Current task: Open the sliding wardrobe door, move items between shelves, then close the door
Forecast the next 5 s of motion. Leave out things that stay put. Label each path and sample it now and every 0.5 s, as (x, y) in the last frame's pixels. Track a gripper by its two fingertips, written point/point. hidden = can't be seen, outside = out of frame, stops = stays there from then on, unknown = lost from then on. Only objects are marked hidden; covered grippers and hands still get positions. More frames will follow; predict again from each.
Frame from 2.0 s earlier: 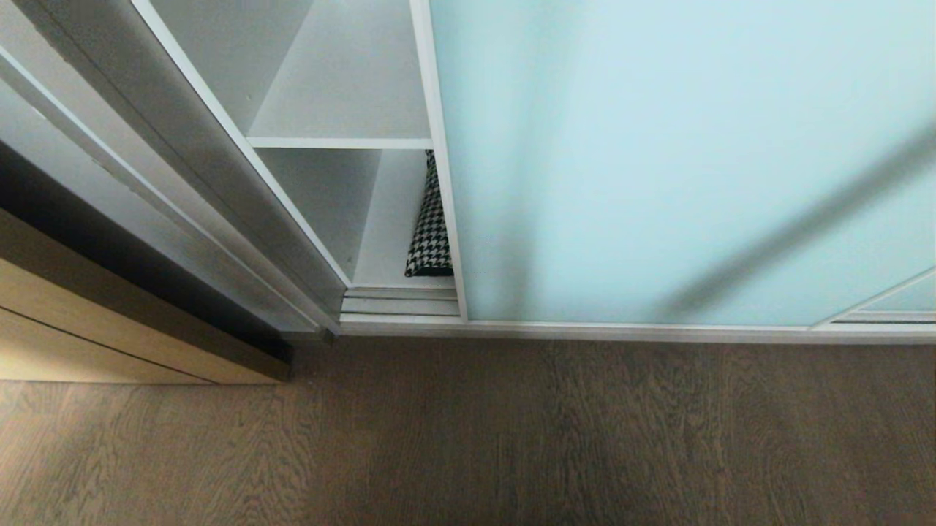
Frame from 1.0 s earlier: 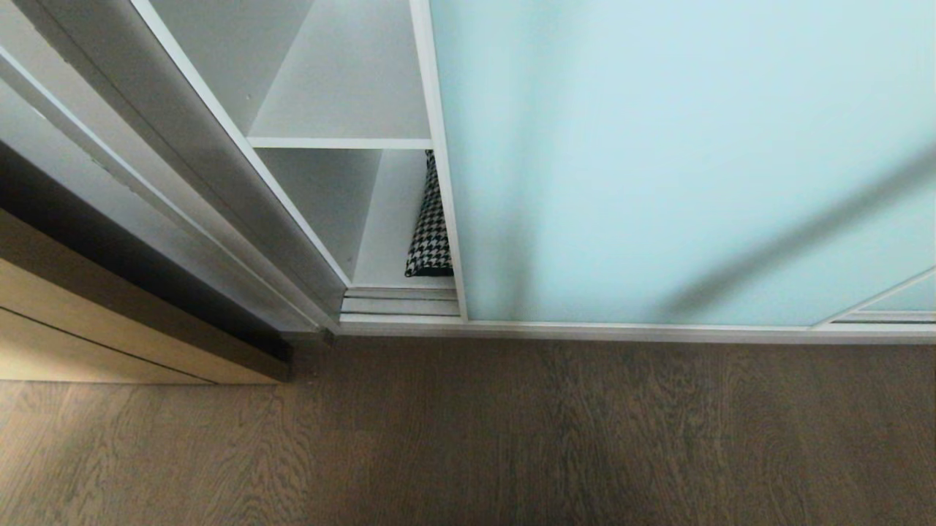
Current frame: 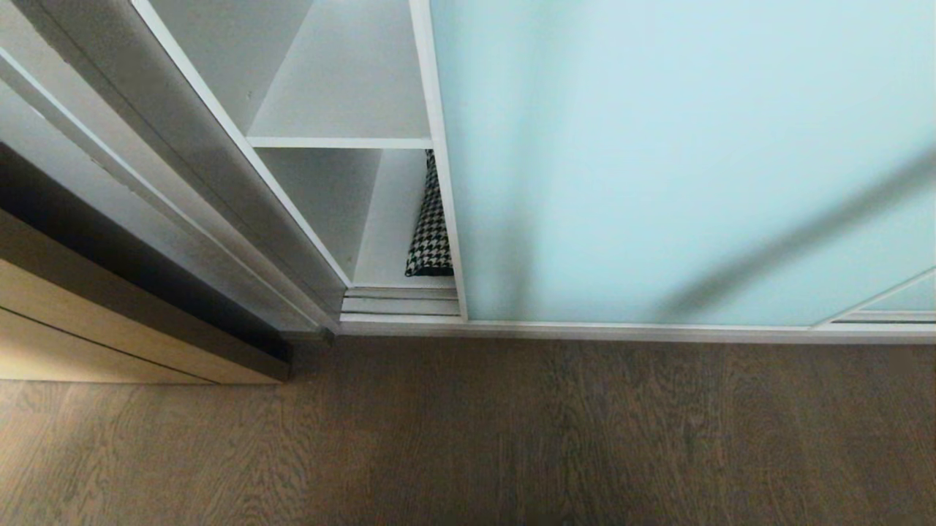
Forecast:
light blue sliding wardrobe door: (682, 158) (682, 158) (678, 157) (671, 156) (663, 155) (647, 153) (629, 150) (610, 147) (587, 144) (564, 141) (545, 139)

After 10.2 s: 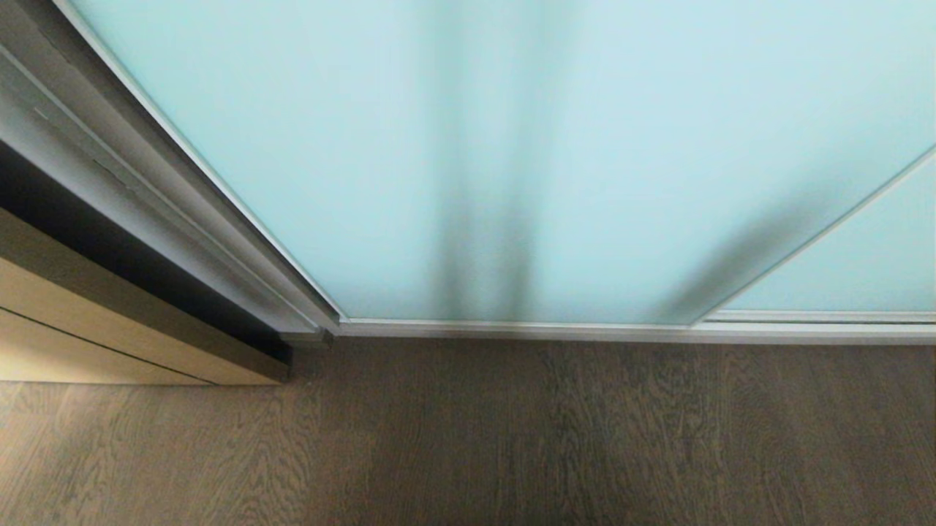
light blue sliding wardrobe door: (537, 137) (537, 137) (537, 137) (538, 138) (543, 139) (555, 140) (588, 144) (626, 149) (665, 155) (704, 161) (741, 166)
robot's left gripper: outside outside outside outside outside outside (170, 1)/(172, 1) (276, 11)/(277, 11) (362, 29)/(364, 29) (460, 73)/(462, 73) (544, 121)/(545, 121)

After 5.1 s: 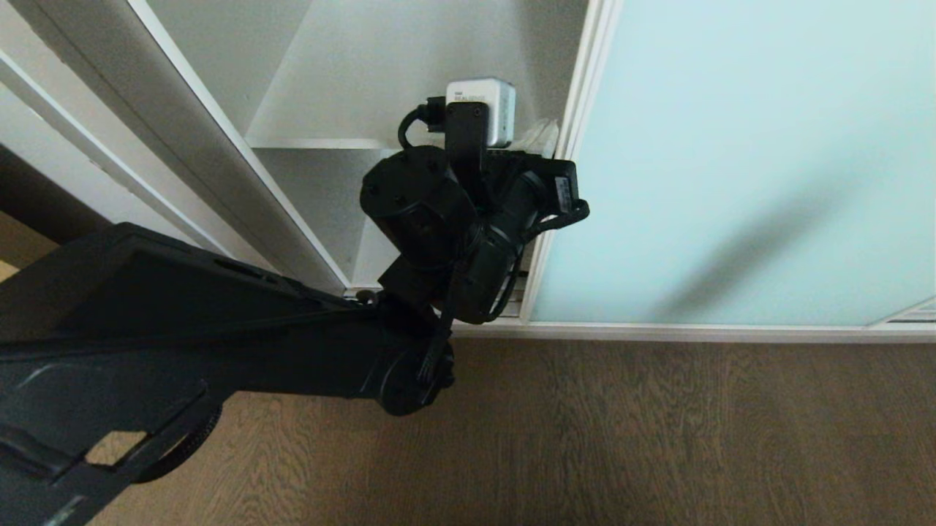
light blue sliding wardrobe door: (746, 167) (778, 178) (810, 190) (829, 208) (840, 225) (846, 241) (851, 254) stops
robot's left gripper: (543, 121)/(545, 121) (409, 27)/(410, 27) (177, 42)/(179, 42) outside outside outside outside outside (10, 485)/(11, 485) (233, 338)/(234, 338) (353, 340)/(353, 340)

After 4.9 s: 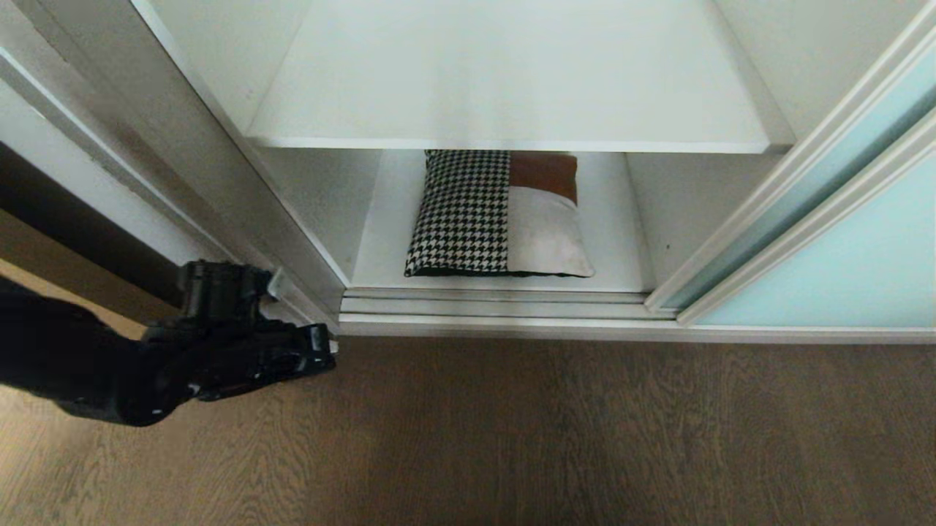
robot's left gripper: (332, 342)/(333, 342) (377, 315)/(377, 315) (377, 295)/(400, 289) (395, 280)/(426, 274) (412, 283)/(443, 283) (403, 282)/(438, 283) (394, 268)/(432, 273) (404, 271)/(441, 274) (385, 248)/(428, 249) (277, 188)/(347, 194) outside/(106, 208)

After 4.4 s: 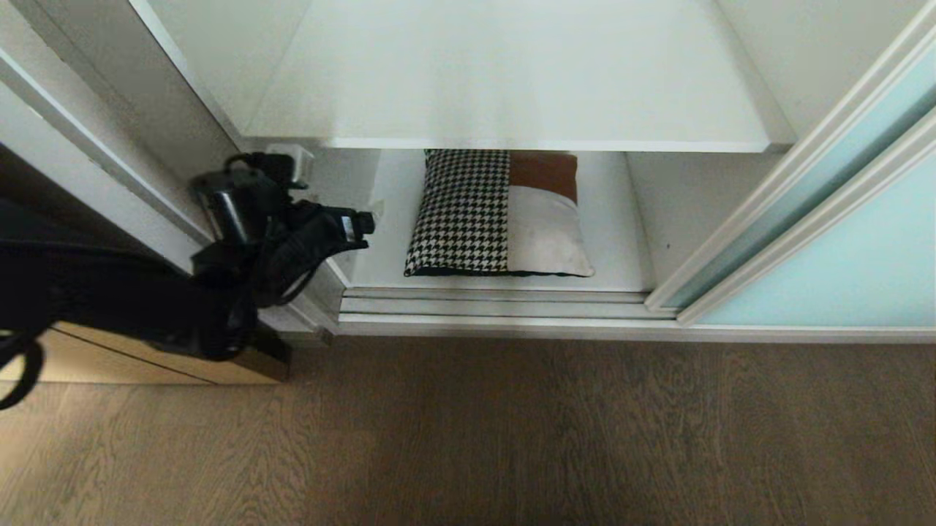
light blue sliding wardrobe door: (851, 254) (851, 254) (851, 254) (851, 254) (851, 254) (852, 276) (853, 297) (854, 308) stops
robot's left gripper: (314, 197)/(375, 202) (39, 194)/(163, 194) outside outside outside outside outside outside outside (55, 419)/(149, 417) (254, 379)/(313, 364)

